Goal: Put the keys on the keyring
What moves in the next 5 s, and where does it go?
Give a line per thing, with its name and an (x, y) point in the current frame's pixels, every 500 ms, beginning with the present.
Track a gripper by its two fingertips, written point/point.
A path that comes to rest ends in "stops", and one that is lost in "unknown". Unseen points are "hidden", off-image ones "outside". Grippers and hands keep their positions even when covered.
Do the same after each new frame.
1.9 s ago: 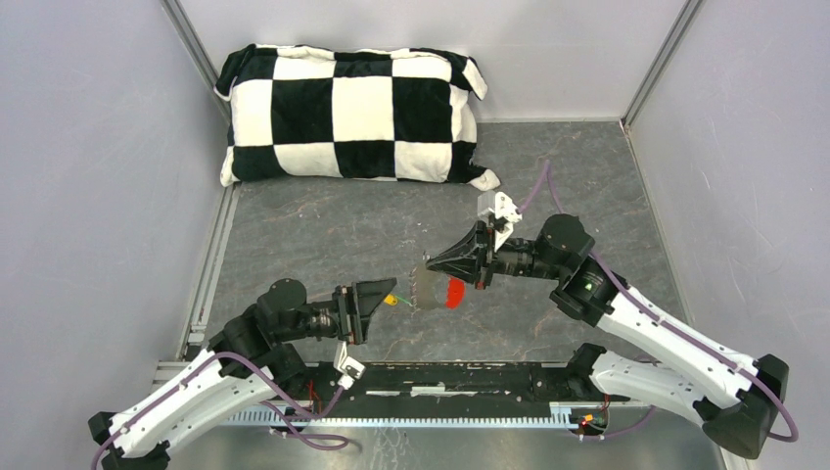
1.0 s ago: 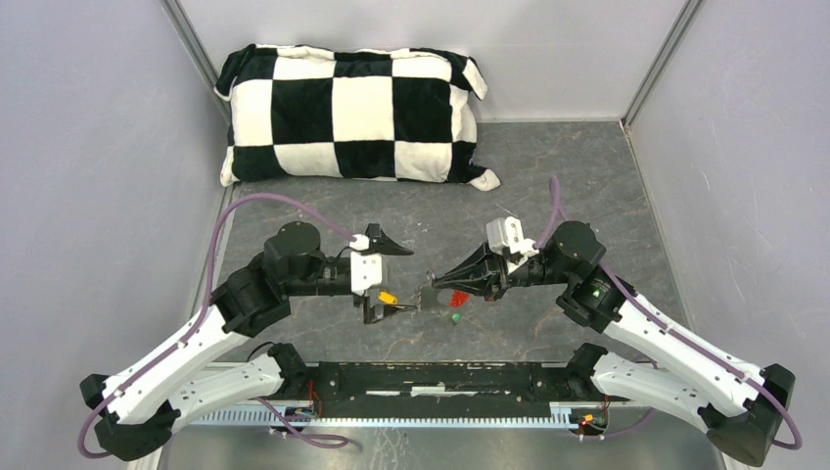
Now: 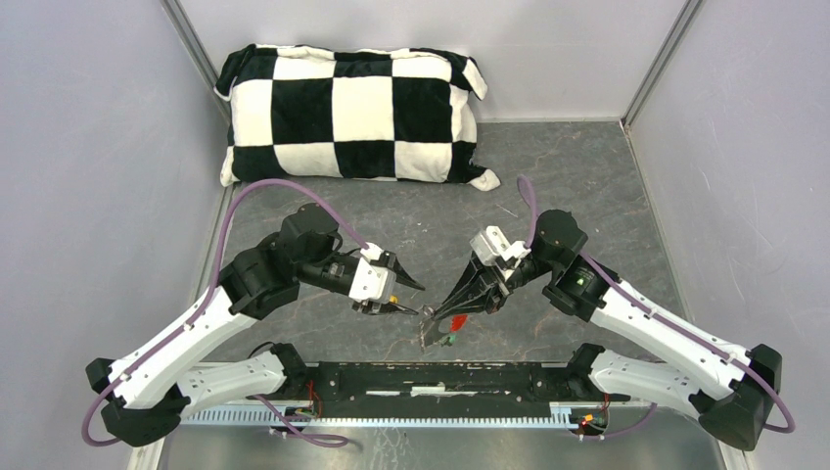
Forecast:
metal keyring holder with red handle: (442, 327) (441, 329) (440, 330) (424, 324) (412, 307) (408, 306) (413, 304) (415, 300) (416, 293) (423, 299) (427, 302)
key with green tag: (446, 340) hidden hidden (427, 348) (410, 342) (382, 329) (393, 334) (399, 334) (399, 331) (417, 327) (433, 321)
robot's left gripper: (424, 292)/(419, 312) (424, 304)/(420, 316) (423, 312)/(423, 312) (419, 313)/(419, 313) (406, 299)/(406, 299) (404, 290)/(404, 290) (411, 294)/(411, 294) (418, 283)/(418, 283) stops
robot's right gripper: (432, 315)/(432, 315) (429, 316)/(429, 316) (427, 317)/(427, 317) (426, 313)/(425, 312) (431, 306)/(425, 273) (428, 294)/(426, 268) (432, 295)/(431, 268) (427, 298)/(425, 273) (422, 287)/(422, 281) (421, 286)/(420, 275) (420, 286)/(419, 282)

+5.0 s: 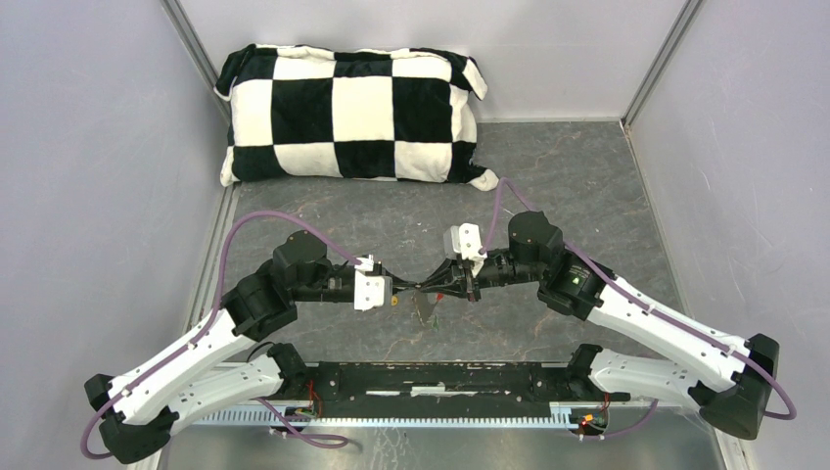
metal keyring holder with red handle: (427, 302) (425, 295) (423, 295) (421, 297) (420, 299) (408, 291) (395, 284) (379, 251) (358, 262) stops
key with green tag: (433, 321) (428, 324) (424, 327) (422, 331) (419, 334) (407, 325) (395, 316) (385, 289) (369, 310) (365, 299) (367, 301)
robot's left gripper: (417, 286)/(417, 286) (416, 279)/(416, 292) (416, 284)/(416, 296) (417, 288)/(417, 292) (418, 293)/(418, 293) (413, 295)/(413, 295) (391, 270)/(391, 270) (366, 240)/(366, 240) (350, 239)/(350, 239) (349, 247)/(349, 247) (350, 248)/(350, 248)
robot's right gripper: (419, 285)/(419, 285) (423, 283)/(423, 283) (419, 286)/(419, 286) (417, 287)/(417, 287) (416, 292)/(416, 292) (424, 299)/(424, 267) (444, 270)/(467, 237) (429, 299)/(447, 280) (364, 293)/(380, 276) (370, 292)/(381, 281) (380, 286)/(380, 285)

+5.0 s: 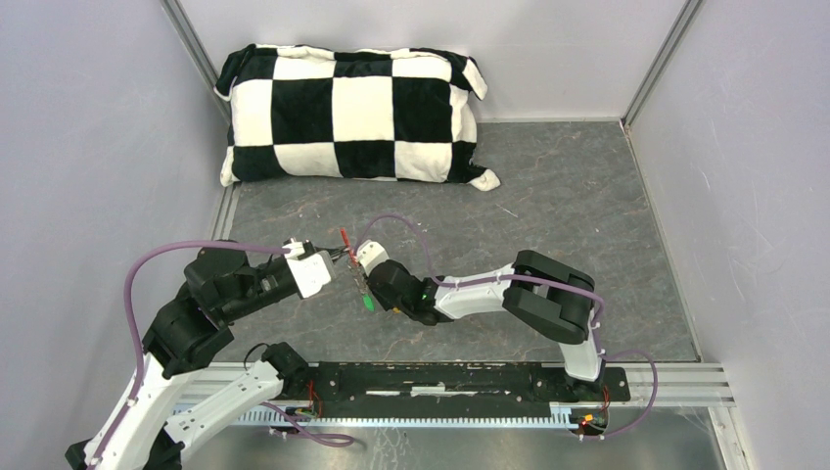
metal keyring holder with red handle: (353, 260) (360, 268) (364, 273) (366, 274) (369, 280) (370, 282) (371, 285) (377, 295) (393, 316) (413, 312) (418, 317)
key with yellow tag: (396, 309) (416, 311) (429, 310) (432, 309) (432, 309) (432, 309) (432, 309) (435, 304) (444, 293) (441, 305) (430, 310)
key with green tag: (367, 301) (370, 305) (376, 315) (377, 313) (380, 319) (379, 319) (379, 322) (383, 330) (393, 353) (414, 343) (414, 349)
robot's left gripper: (350, 248)/(350, 248) (354, 256)/(354, 256) (359, 260)/(359, 260) (362, 263)/(362, 263) (365, 269)/(365, 269) (367, 273)/(367, 273) (367, 275)/(367, 275) (371, 290)/(371, 290) (387, 310)/(387, 310) (408, 305)/(408, 305) (412, 309)/(412, 309)
robot's right gripper: (380, 286)/(380, 285) (415, 297)/(415, 297) (431, 294)/(431, 294) (426, 296)/(436, 282) (444, 305)/(453, 292) (439, 300)/(446, 290) (441, 300)/(442, 298) (440, 295)/(440, 295) (441, 291)/(441, 291) (440, 301)/(440, 301) (430, 304)/(430, 304)

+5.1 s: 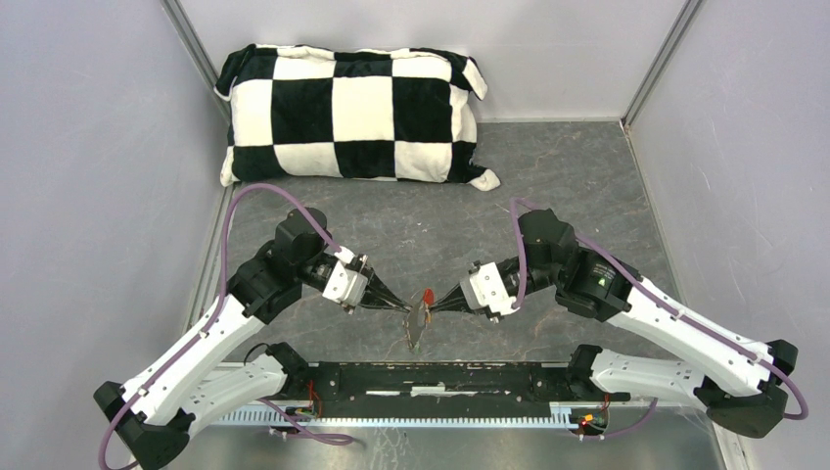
robot's right gripper: (429, 308)/(429, 308) (422, 311)/(422, 311) (420, 308)/(420, 308) (420, 306)/(420, 306) (420, 309)/(420, 309) (419, 310)/(419, 310) (417, 312)/(417, 312) (413, 310)/(413, 310) (408, 304)/(408, 304) (424, 303)/(424, 303) (422, 313)/(422, 313)

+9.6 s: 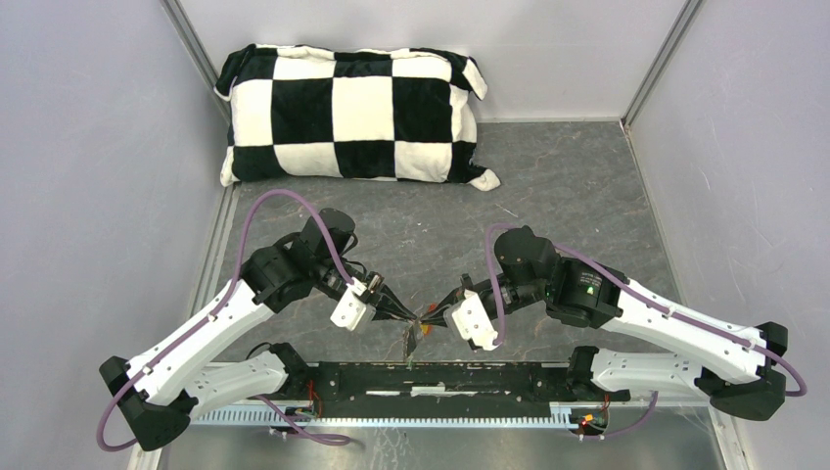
key with yellow tag: (424, 326) (423, 319) (423, 314) (424, 320) (424, 323) (425, 320) (424, 321) (424, 321) (424, 321) (426, 312) (428, 309)
robot's right gripper: (421, 321)/(421, 321) (415, 312)/(415, 312) (414, 310)/(414, 310) (424, 316)/(424, 316) (422, 321)/(422, 321) (425, 315)/(425, 315) (423, 317)/(423, 317) (419, 315)/(419, 315) (414, 315)/(414, 315) (413, 310)/(413, 310) (422, 294)/(422, 294)

